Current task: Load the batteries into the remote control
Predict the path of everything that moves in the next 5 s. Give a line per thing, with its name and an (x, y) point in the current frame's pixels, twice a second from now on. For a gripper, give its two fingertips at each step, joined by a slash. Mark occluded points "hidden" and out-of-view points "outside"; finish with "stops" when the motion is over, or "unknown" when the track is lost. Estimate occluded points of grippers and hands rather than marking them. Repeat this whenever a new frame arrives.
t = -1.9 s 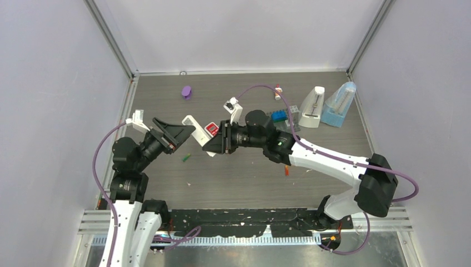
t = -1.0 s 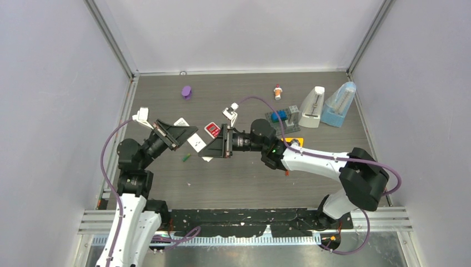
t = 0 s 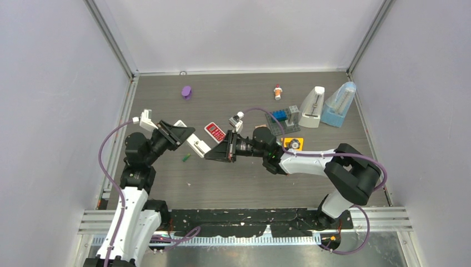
white remote control: (192, 139) (188, 144) (184, 148) (193, 152) (196, 157) (195, 157) (194, 156) (194, 153) (196, 151) (171, 141) (151, 145)
white battery cover: (207, 153) (225, 162) (243, 171) stops
robot's left gripper: (191, 130)/(193, 128) (183, 135)/(186, 134) (183, 139)/(186, 138) (197, 142)/(199, 142) (203, 147)/(204, 150) (203, 148)/(203, 150) (203, 146)/(203, 149) (203, 140)/(203, 144) (203, 142)/(203, 143) (179, 124)/(182, 124) (145, 143)/(149, 141)
robot's right gripper: (206, 155)/(206, 155) (225, 159)/(225, 159) (241, 173)/(252, 175) (260, 169)/(276, 170) (238, 169)/(251, 164) (204, 171)/(212, 157) (195, 170)/(199, 165) (193, 166)/(195, 164) (196, 165)/(197, 163) (200, 161)/(210, 152) (189, 161)/(196, 146)

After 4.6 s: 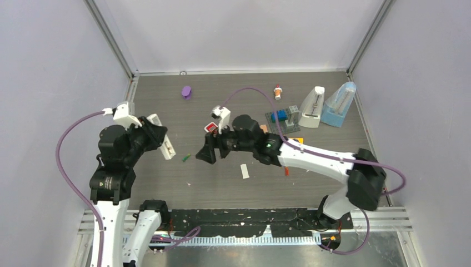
white remote control: (161, 136) (147, 148) (147, 148) (146, 148) (149, 148) (155, 148) (156, 148) (159, 147) (175, 140) (189, 136) (189, 135)
green battery: (186, 158) hidden hidden hidden hidden hidden hidden hidden hidden (202, 148) (197, 146)
robot's left gripper: (162, 128)/(166, 127) (145, 143)/(149, 140) (143, 143)/(148, 140) (142, 143)/(146, 140) (147, 143)/(151, 141) (153, 142)/(157, 140) (153, 141)/(157, 139) (155, 140)/(159, 138) (179, 130)/(181, 128) (192, 126)/(193, 126) (193, 124)/(193, 124)
robot's right gripper: (197, 156)/(208, 146) (190, 164)/(194, 149) (185, 165)/(187, 151) (187, 158)/(187, 156) (201, 160)/(202, 158) (227, 170)/(229, 166) (224, 169)/(228, 163) (224, 166)/(225, 165) (215, 138)/(217, 138) (201, 149)/(203, 148) (195, 145)/(196, 143)

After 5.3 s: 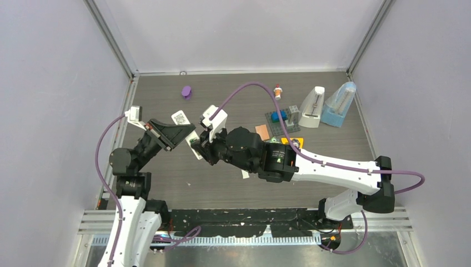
white remote control: (188, 135) (189, 133) (190, 133) (190, 133) (189, 131) (189, 130) (189, 130) (190, 132) (191, 134) (195, 139) (203, 149)
robot's left gripper: (194, 124)/(194, 124) (194, 123)/(193, 122) (194, 122)/(193, 122) (195, 123)/(194, 123) (194, 121)/(193, 120) (194, 121)/(193, 120) (194, 121)/(194, 121) (195, 123)/(195, 123) (194, 126)/(195, 125) (193, 129)/(195, 128) (205, 155)/(208, 153)
robot's right gripper: (193, 143)/(195, 142) (194, 142)/(195, 141) (195, 143)/(197, 142) (194, 146)/(197, 142) (193, 146)/(200, 140) (195, 144)/(202, 138) (191, 146)/(198, 139) (193, 144)/(197, 141) (195, 144)/(197, 143) (194, 153)/(202, 148) (219, 163)/(228, 159)

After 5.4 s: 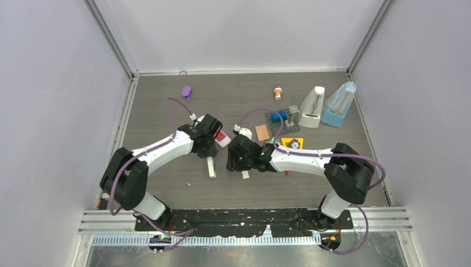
white remote control: (210, 157) (209, 155) (208, 154) (198, 152) (187, 149) (188, 151) (189, 152) (194, 150) (209, 139) (217, 132) (217, 131)
green battery: hidden hidden hidden hidden (234, 164) hidden hidden hidden hidden hidden (219, 139)
robot's left gripper: (209, 155)/(213, 154) (204, 153)/(208, 153) (204, 153)/(208, 153) (187, 147)/(192, 145) (185, 146)/(190, 144) (186, 147)/(190, 146) (187, 149)/(191, 148) (193, 151)/(197, 149) (212, 131)/(214, 130) (222, 124)/(223, 123) (223, 124)/(223, 122)
robot's right gripper: (227, 167)/(235, 166) (224, 168)/(233, 169) (233, 168)/(241, 170) (229, 159)/(240, 160) (233, 158)/(238, 157) (231, 158)/(238, 157) (231, 160)/(236, 160) (237, 163)/(238, 162) (229, 136)/(230, 136) (219, 136)/(220, 136) (219, 135)/(220, 134)

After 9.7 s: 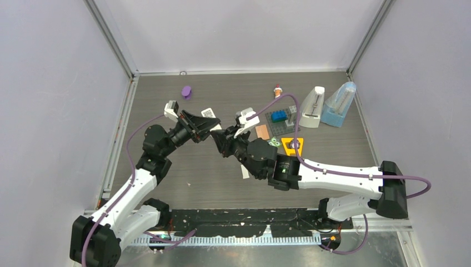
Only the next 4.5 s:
white remote control: (216, 129) (217, 131) (206, 130) (172, 134) (154, 138) (152, 140) (159, 141) (166, 142) (185, 136) (208, 118)
green battery: hidden (205, 187) (195, 198) (191, 203) hidden hidden hidden hidden hidden hidden
robot's left gripper: (220, 122)/(219, 119) (222, 125)/(222, 122) (213, 122)/(214, 120) (167, 127)/(171, 125) (148, 134)/(152, 131) (152, 134)/(156, 131) (154, 133)/(158, 130) (160, 136)/(163, 133) (186, 129)/(188, 127) (210, 109)/(211, 107)
robot's right gripper: (213, 131)/(216, 130) (210, 132)/(214, 130) (209, 144)/(220, 138) (198, 175)/(209, 166) (192, 207)/(193, 190) (193, 208)/(190, 196) (188, 203)/(188, 199) (199, 192)/(199, 191) (215, 154)/(216, 153) (219, 116)/(220, 116)

